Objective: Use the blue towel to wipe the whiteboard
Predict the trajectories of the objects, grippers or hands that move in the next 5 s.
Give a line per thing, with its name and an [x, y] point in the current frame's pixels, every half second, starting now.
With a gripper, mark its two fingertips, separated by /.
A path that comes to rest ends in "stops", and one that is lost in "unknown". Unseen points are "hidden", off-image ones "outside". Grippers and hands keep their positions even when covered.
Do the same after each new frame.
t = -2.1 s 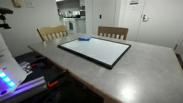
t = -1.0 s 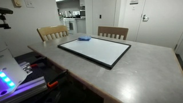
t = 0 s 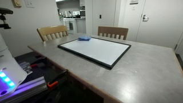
gripper: outside [86, 6]/[76, 6] [86, 9]/[77, 9] [89, 12]/[80, 13] [92, 20]/[83, 21] [91, 23]/[84, 24] [88, 24]/[81, 26] [85, 30]/[78, 32] [85, 32]/[78, 34] [84, 34]/[78, 36] [84, 36]/[78, 38]

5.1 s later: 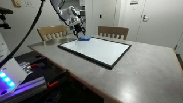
blue towel: [85, 38] [85, 38] [85, 38] [86, 38] [87, 38] [85, 36] [82, 32] [81, 30] [80, 30] [82, 33] [82, 35]
gripper: [85, 36]/[78, 38] [86, 36]/[80, 38] [86, 36]/[80, 38] [85, 37]/[81, 39] [83, 38]/[83, 38] [82, 35]/[82, 35] [82, 28]/[81, 28] [80, 24]/[79, 24] [79, 26]/[79, 26] [80, 30]/[80, 29] [82, 33]/[82, 33]

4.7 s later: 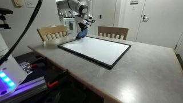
blue towel: [82, 34] [82, 35] [83, 37] [83, 38] [85, 38] [86, 39] [88, 39] [90, 39] [93, 39] [96, 40] [98, 41]
gripper: [82, 32]/[82, 31] [82, 34]/[82, 34] [85, 37]/[85, 36] [86, 38]/[86, 37] [88, 38]/[88, 38] [89, 39]/[89, 39] [92, 39]/[92, 39] [94, 40]/[94, 40] [97, 38]/[97, 38] [100, 39]/[99, 39] [102, 43]/[102, 43]

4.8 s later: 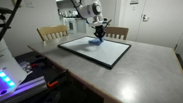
blue towel: [97, 41] [99, 42] [102, 44] [106, 45] [109, 46] [114, 47] [119, 47] [122, 47] [126, 45] [129, 44] [127, 44]
gripper: [101, 41]/[101, 41] [104, 43]/[104, 43] [107, 44]/[107, 44] [112, 45]/[112, 45] [115, 47]/[115, 47] [122, 48]/[121, 48] [126, 48]/[126, 48] [130, 47]/[129, 47] [132, 40]/[132, 40] [137, 31]/[136, 31] [129, 37]/[128, 37]

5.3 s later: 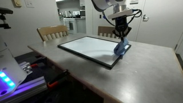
blue towel: [121, 47] [117, 49] [114, 49] [111, 48] [108, 48] [103, 46] [99, 45] [96, 44] [93, 43] [91, 42] [87, 41]
gripper: [123, 43]/[122, 43] [116, 46]/[116, 46] [111, 48]/[110, 48] [107, 50]/[106, 50] [102, 48]/[102, 48] [97, 46]/[97, 46] [94, 45]/[94, 45] [91, 44]/[91, 44] [89, 43]/[89, 43] [86, 42]/[86, 41] [83, 40]/[83, 40]

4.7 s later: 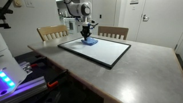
blue towel: [90, 41] [86, 40] [83, 39] [81, 39] [77, 37] [72, 35] [66, 34] [63, 36] [63, 39] [66, 40] [68, 40]
gripper: [86, 41]/[85, 41] [82, 40]/[82, 40] [79, 39]/[79, 39] [77, 38]/[77, 38] [75, 37]/[75, 37] [70, 33]/[70, 33] [65, 30]/[64, 30] [61, 33]/[61, 32] [61, 38]/[61, 38] [67, 40]/[67, 40] [70, 38]/[70, 38]

